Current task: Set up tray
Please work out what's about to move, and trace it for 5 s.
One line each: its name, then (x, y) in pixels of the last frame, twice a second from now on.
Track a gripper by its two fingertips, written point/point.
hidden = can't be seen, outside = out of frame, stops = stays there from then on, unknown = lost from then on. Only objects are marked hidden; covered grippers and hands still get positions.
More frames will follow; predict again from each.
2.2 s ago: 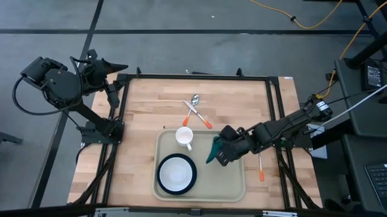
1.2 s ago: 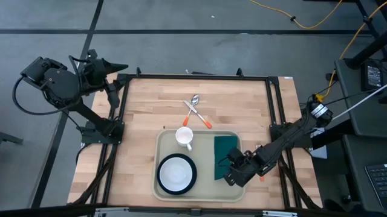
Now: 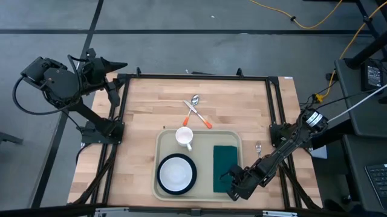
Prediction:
robot's right gripper: (231, 188)/(231, 188) (234, 191)/(234, 191) (232, 188)/(232, 188) (232, 188)/(232, 187) (231, 189)/(233, 187) (231, 191)/(235, 187) (233, 192)/(241, 185) (232, 164)/(241, 156) (204, 127)/(211, 119) (195, 115)/(202, 110) (196, 115)/(202, 109)

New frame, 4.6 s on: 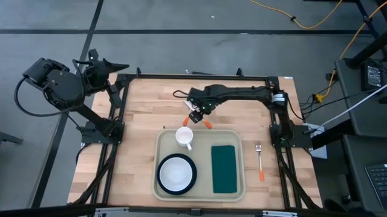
orange-handled knife: (198, 114) (198, 114) (198, 114) (198, 114) (198, 114) (197, 114) (197, 113) (196, 112) (203, 114) (212, 124) (222, 147)
robot's left gripper: (129, 66)/(135, 76) (127, 62)/(133, 72) (127, 62)/(133, 72) (127, 63)/(133, 72) (127, 63)/(133, 72) (127, 63)/(133, 72) (127, 63)/(133, 73) (128, 64)/(134, 74) (127, 64)/(132, 74) (124, 62)/(129, 72) (121, 61)/(126, 71)
robot's right gripper: (197, 118)/(204, 112) (196, 114)/(202, 108) (195, 116)/(201, 110) (195, 115)/(202, 109) (197, 119)/(203, 114) (198, 118)/(202, 114) (200, 116)/(202, 115) (197, 115)/(197, 115) (207, 113)/(207, 112) (214, 122)/(215, 122) (225, 151)/(226, 151)

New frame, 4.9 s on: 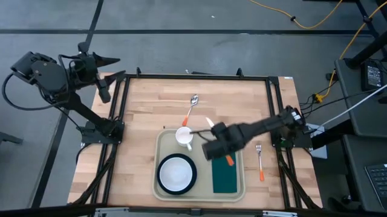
orange-handled knife: (220, 142) (227, 161) (229, 167) stops
robot's left gripper: (121, 60)/(126, 71) (122, 64)/(127, 74) (123, 66)/(126, 77) (119, 64)/(122, 75) (119, 64)/(123, 75) (120, 64)/(123, 75) (121, 65)/(124, 76) (121, 65)/(124, 76) (121, 66)/(124, 77) stops
robot's right gripper: (222, 145)/(223, 145) (229, 169)/(230, 169) (228, 171)/(230, 171) (231, 175)/(232, 175) (232, 174)/(233, 174) (231, 174)/(233, 174) (231, 173)/(232, 173) (230, 173)/(232, 173) (230, 173)/(232, 173) (228, 173)/(234, 173) (219, 159)/(229, 159)

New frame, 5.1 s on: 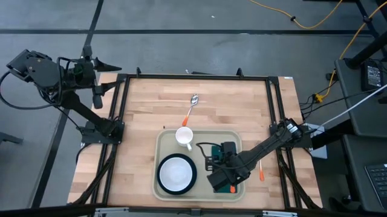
orange-handled fork: (260, 163) (260, 163) (260, 163) (260, 163) (260, 163) (260, 163) (260, 163) (260, 163) (260, 163) (259, 163) (251, 167)
robot's left gripper: (122, 69)/(125, 81) (122, 69)/(125, 80) (128, 73)/(130, 84) (131, 75)/(134, 86) (131, 76)/(134, 87) (131, 74)/(134, 85) (130, 71)/(134, 82) (134, 75)/(138, 85) stops
robot's right gripper: (218, 160)/(229, 159) (235, 173)/(246, 174) (251, 184)/(262, 184) (225, 175)/(235, 175) (239, 148)/(250, 146) (259, 159)/(267, 159) (255, 162)/(264, 162) (257, 159)/(265, 158) (256, 160)/(264, 159) (260, 160)/(261, 160) (255, 166)/(255, 166)

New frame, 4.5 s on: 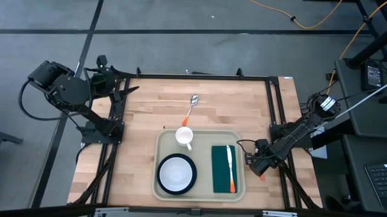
orange-handled fork: (259, 163) (251, 167) (237, 168) (223, 166) (224, 166) (224, 169) (223, 171) stops
robot's right gripper: (260, 160)/(261, 160) (255, 166)/(255, 166) (236, 164)/(236, 164) (219, 165)/(219, 165) (227, 164)/(227, 164) (225, 166)/(225, 166) (224, 170)/(224, 170) (224, 170)/(224, 170) (223, 170)/(224, 170) (220, 170)/(223, 170) (229, 155)/(237, 154)

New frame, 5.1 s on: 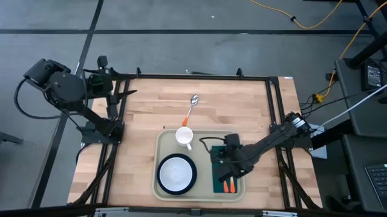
robot's left gripper: (134, 79)/(137, 90) (157, 82)/(160, 92) (177, 81)/(181, 90) (178, 81)/(182, 90) (182, 74)/(186, 82) (193, 87)/(196, 93) (192, 98)/(195, 104) (188, 107)/(192, 112) (189, 108)/(194, 113) stops
robot's right gripper: (224, 150)/(232, 149) (227, 137)/(234, 133) (245, 102)/(249, 97) (233, 112)/(234, 106) (239, 117)/(237, 112) (239, 109)/(239, 103) (240, 113)/(240, 107) stops

